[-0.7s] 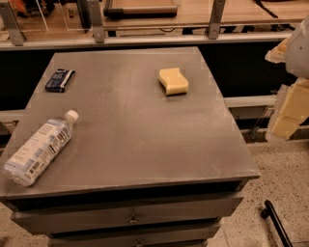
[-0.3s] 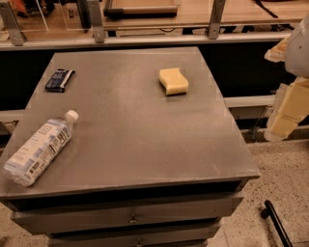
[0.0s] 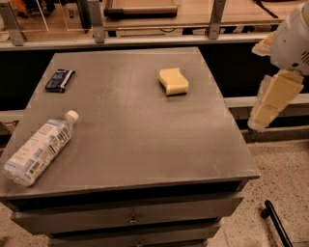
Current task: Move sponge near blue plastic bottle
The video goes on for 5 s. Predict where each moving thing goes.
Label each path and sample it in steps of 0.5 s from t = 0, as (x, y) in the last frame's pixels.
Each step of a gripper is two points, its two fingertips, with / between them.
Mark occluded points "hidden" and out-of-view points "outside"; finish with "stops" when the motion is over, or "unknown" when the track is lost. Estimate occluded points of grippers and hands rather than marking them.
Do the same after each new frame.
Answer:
yellow sponge: (174, 81) (174, 81) (174, 81) (174, 81) (174, 81) (174, 81) (171, 82) (166, 83) (154, 82) (139, 87) (119, 106)
robot gripper: (254, 127)/(253, 51) (233, 115)/(235, 48) (213, 104)/(217, 45) (196, 95)/(203, 44) (185, 98)/(195, 53) (175, 101)/(185, 65) (170, 99)/(176, 75) (167, 95)/(169, 79) (159, 94)/(160, 75) (147, 99)/(144, 78) (134, 119)/(125, 95)

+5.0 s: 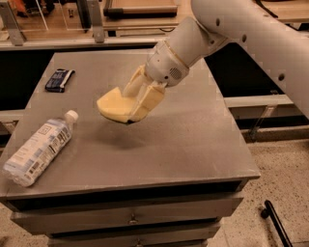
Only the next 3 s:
yellow sponge: (119, 106) (99, 125) (85, 137) (82, 130) (85, 131) (89, 134) (89, 134)
robot gripper: (134, 119)/(125, 95) (116, 137)/(104, 113) (104, 149)/(89, 125) (99, 145)/(84, 117) (109, 140)/(90, 95) (127, 127)/(105, 71) (148, 99)/(127, 52)

